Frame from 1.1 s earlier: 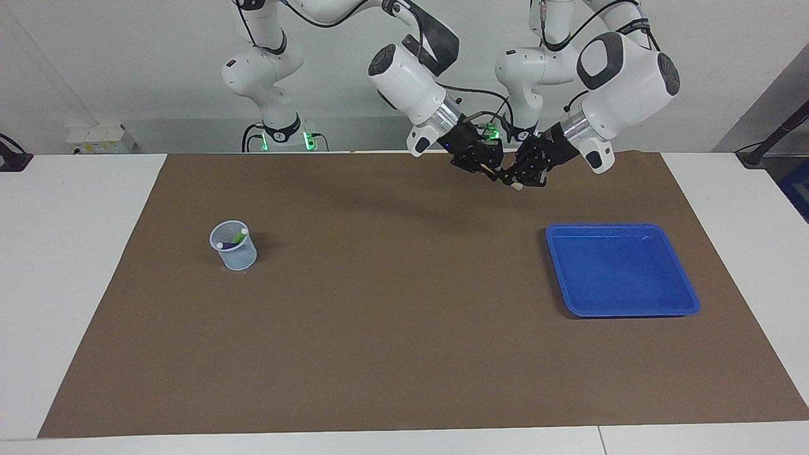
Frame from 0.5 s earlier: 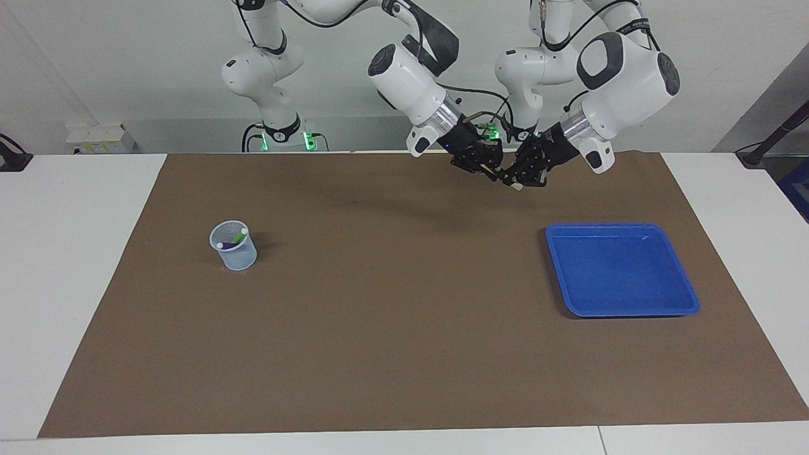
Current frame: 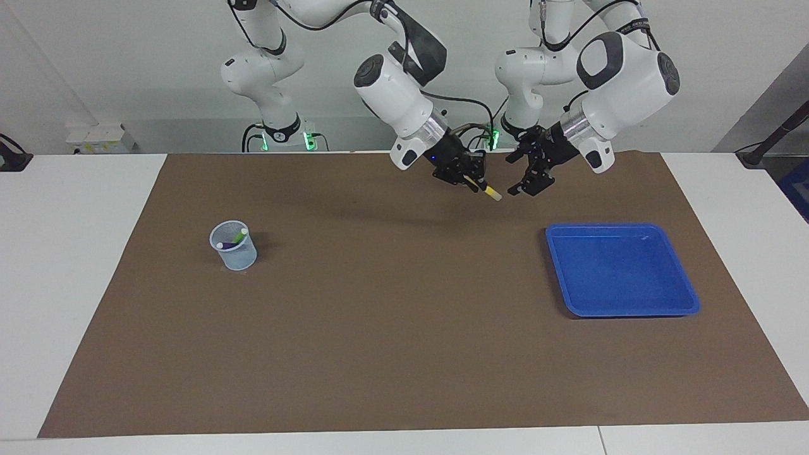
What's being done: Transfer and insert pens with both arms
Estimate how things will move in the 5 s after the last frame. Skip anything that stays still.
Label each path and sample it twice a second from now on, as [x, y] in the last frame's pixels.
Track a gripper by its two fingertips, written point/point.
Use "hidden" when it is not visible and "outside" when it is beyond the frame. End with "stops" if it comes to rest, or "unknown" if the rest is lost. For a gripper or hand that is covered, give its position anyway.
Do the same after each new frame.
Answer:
yellow pen: [484, 188] [414, 204] [273, 221] [232, 222] [229, 225] [233, 233] stops
left gripper: [477, 190]/[483, 183] [408, 208]/[415, 201] [269, 226]/[278, 220] [228, 225]/[237, 220] [225, 226]/[234, 220] [218, 224]/[238, 210] [195, 201]/[235, 176] [184, 167]/[230, 146] [190, 161]/[238, 145] [204, 176]/[251, 164] [202, 177]/[249, 170]
right gripper: [507, 159]/[509, 192] [511, 161]/[509, 191] [533, 174]/[532, 187] [576, 169]/[579, 181] [587, 179]/[620, 172] [597, 176]/[633, 169] [612, 170]/[653, 163] [623, 165]/[667, 160] [619, 169]/[664, 165] [608, 181]/[653, 175] [605, 188]/[650, 182]

